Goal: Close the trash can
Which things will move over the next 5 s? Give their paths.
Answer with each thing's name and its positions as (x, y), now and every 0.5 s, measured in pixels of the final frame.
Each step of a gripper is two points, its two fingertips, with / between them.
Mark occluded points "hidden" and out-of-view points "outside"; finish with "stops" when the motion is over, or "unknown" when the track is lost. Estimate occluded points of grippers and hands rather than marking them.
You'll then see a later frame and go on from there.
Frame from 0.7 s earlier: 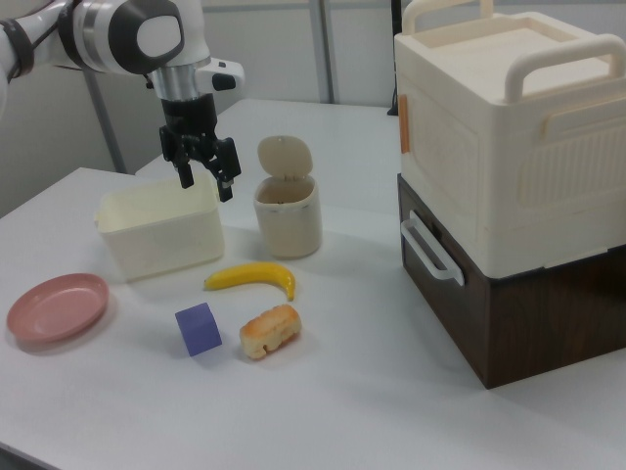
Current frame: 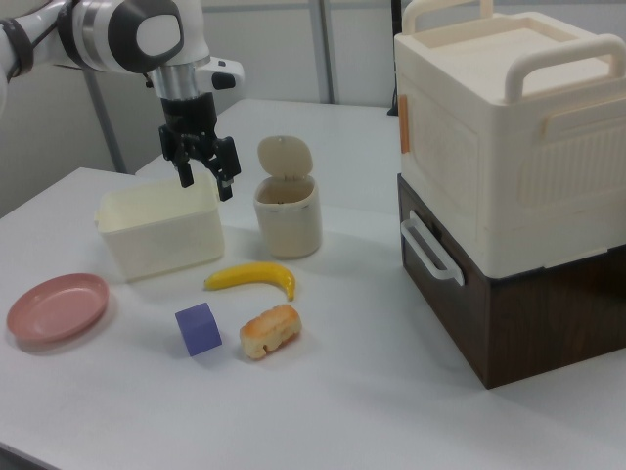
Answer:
cream trash can lid: (285, 157) (285, 157) (285, 157) (285, 157) (285, 157) (285, 157) (285, 157) (284, 160) (284, 162) (284, 168) (286, 180)
gripper: (227, 198)/(192, 186) (227, 198)/(191, 186) (223, 200)/(195, 191) (213, 197)/(203, 193) (228, 171)/(228, 171) (269, 129)/(269, 129) (288, 131)/(288, 131) (291, 122)/(290, 122) (291, 130)/(291, 130) (282, 159)/(282, 159) (271, 200)/(270, 200)

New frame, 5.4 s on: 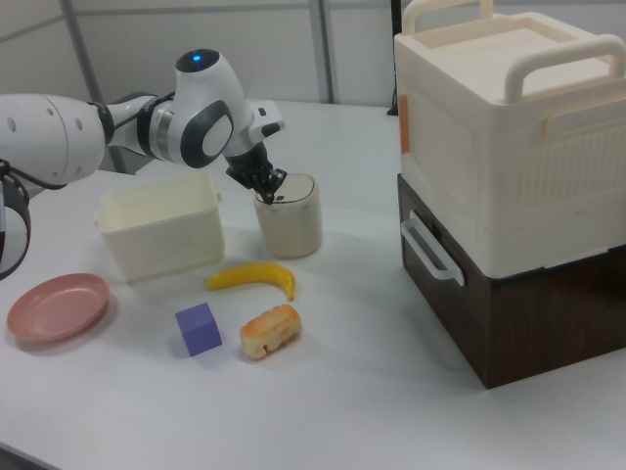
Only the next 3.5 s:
gripper: (271, 200)/(271, 200) (271, 199)/(271, 198) (285, 189)/(285, 189) (289, 184)/(289, 184) (290, 192)/(290, 192) (285, 192)/(285, 191) (263, 181)/(250, 176) (247, 186)/(206, 179)

